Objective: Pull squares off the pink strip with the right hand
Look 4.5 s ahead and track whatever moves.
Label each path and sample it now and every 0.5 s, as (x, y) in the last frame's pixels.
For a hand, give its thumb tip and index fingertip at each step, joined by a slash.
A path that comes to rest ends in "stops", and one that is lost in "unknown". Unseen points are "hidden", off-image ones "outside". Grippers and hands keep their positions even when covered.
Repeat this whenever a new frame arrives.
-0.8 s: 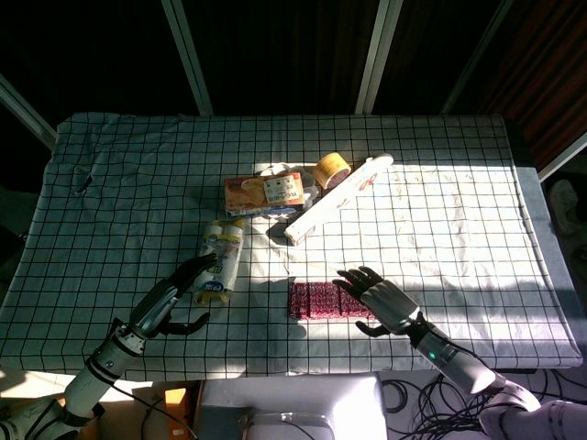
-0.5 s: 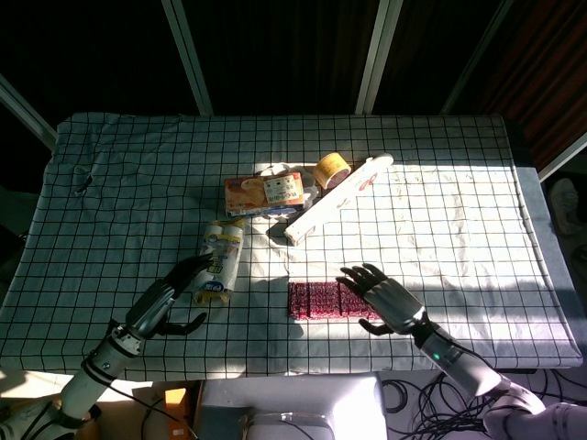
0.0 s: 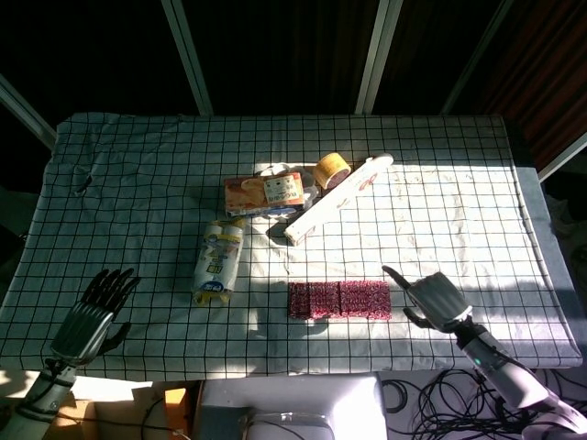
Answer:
pink patterned card: (379, 301) (379, 301) (379, 301) (393, 303) (428, 320) stops
pink patterned card: (378, 299) (378, 299) (378, 299) (378, 299) (378, 299) (378, 299) (378, 299) (400, 284) (418, 272) (418, 272)
pink patterned card: (374, 299) (374, 299) (374, 299) (374, 299) (374, 299) (374, 299) (374, 299) (379, 294) (382, 290) (382, 290)
left robot hand: (129, 324)/(139, 278) (98, 342)/(104, 296) (84, 350)/(88, 304) (82, 352)/(87, 305) (82, 352)/(86, 305) (83, 353)/(88, 306) (77, 354)/(81, 307) (79, 353)/(82, 307) (79, 351)/(82, 305) (76, 346)/(77, 298)
right robot hand: (405, 309)/(382, 267) (403, 315)/(382, 287) (400, 321)/(378, 297) (410, 326)/(389, 302) (443, 341)/(425, 316) (425, 327)/(403, 302) (393, 324)/(375, 302) (414, 309)/(399, 285) (433, 294)/(419, 267) (442, 284)/(426, 250)

